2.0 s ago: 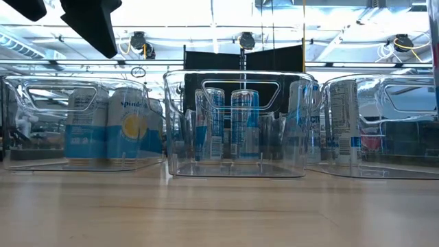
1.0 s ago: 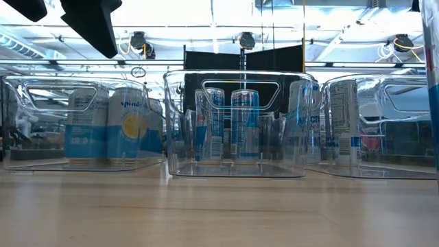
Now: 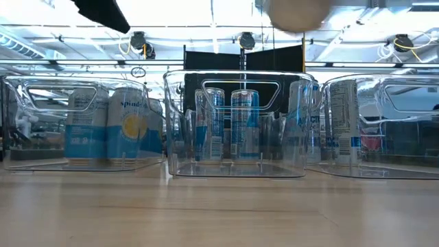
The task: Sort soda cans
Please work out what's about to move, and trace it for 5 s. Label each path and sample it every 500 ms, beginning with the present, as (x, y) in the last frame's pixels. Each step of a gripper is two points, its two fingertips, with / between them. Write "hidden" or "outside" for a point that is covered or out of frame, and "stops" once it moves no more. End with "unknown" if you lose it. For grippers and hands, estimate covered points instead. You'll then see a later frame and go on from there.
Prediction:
blue and silver Red Bull can: (302, 1) (240, 21) (221, 75) (212, 105) (208, 121) stops
robot's left gripper: (129, 19)/outside (120, 27)/outside (130, 31)/(88, 1) (128, 34)/(84, 2) (127, 35)/(83, 4) (127, 35)/(82, 3) (132, 46)/(96, 20) (121, 59)/(95, 35) (118, 69)/(101, 48) (115, 64)/(94, 39) (116, 65)/(96, 38)
robot's right gripper: outside outside (211, 48)/(225, 62) (200, 87)/(215, 96) (198, 90)/(216, 100) (205, 66)/(222, 79) (234, 32)/(247, 47) (258, 27)/(268, 40) (280, 19)/(287, 34) outside/(304, 18) outside/(321, 4)

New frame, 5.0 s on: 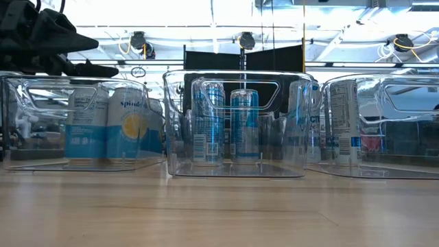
robot's right gripper: outside/(321, 4) outside outside outside outside outside outside outside outside outside outside

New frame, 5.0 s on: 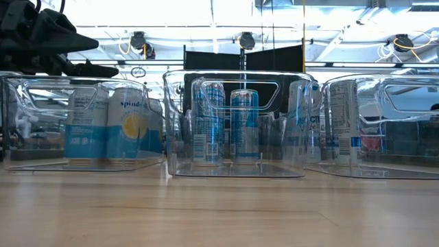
blue and silver Red Bull can: hidden hidden hidden (344, 14) (271, 53) (255, 97) (252, 108) (249, 119) (248, 123) stops
robot's right gripper: outside outside outside outside (265, 26)/(278, 44) (248, 78)/(262, 88) (243, 102)/(256, 109) (243, 101)/(257, 109) (242, 101)/(257, 109) (244, 92)/(265, 105) (267, 42)/(285, 64)

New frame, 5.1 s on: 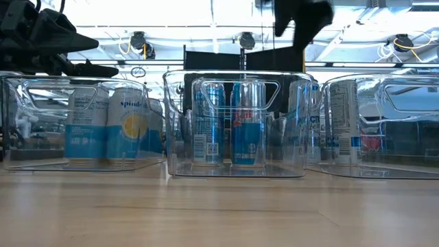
tall white can with blue palm print: hidden hidden hidden hidden hidden hidden hidden hidden hidden (362, 35) (330, 80)
robot's right gripper: (277, 38)/(293, 57) (400, 3)/(416, 23) outside outside outside outside outside outside outside (360, 3)/(377, 19) (324, 61)/(339, 69)

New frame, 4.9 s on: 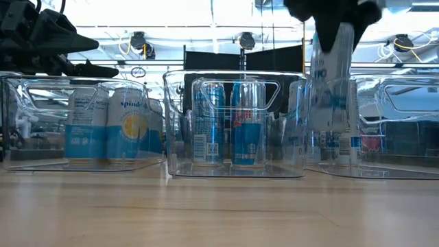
tall white can with blue palm print: (331, 78) (326, 91) (321, 104) (317, 117) stops
robot's right gripper: (328, 51)/(344, 60) (317, 87)/(331, 94) (316, 97)/(331, 103) (304, 96)/(322, 104) (304, 97)/(322, 104) (302, 96)/(322, 105) (299, 82)/(323, 93) (311, 26)/(333, 46) outside outside outside

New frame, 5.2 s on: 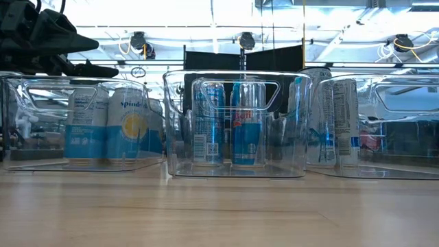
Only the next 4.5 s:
tall white can with blue stripe: hidden hidden hidden hidden (423, 10) (407, 24) (387, 59) (375, 100) (364, 115) (361, 119)
robot's right gripper: outside outside outside outside outside outside (390, 32)/(408, 45) (374, 80)/(394, 89) (361, 98)/(382, 105) (349, 100)/(375, 109)

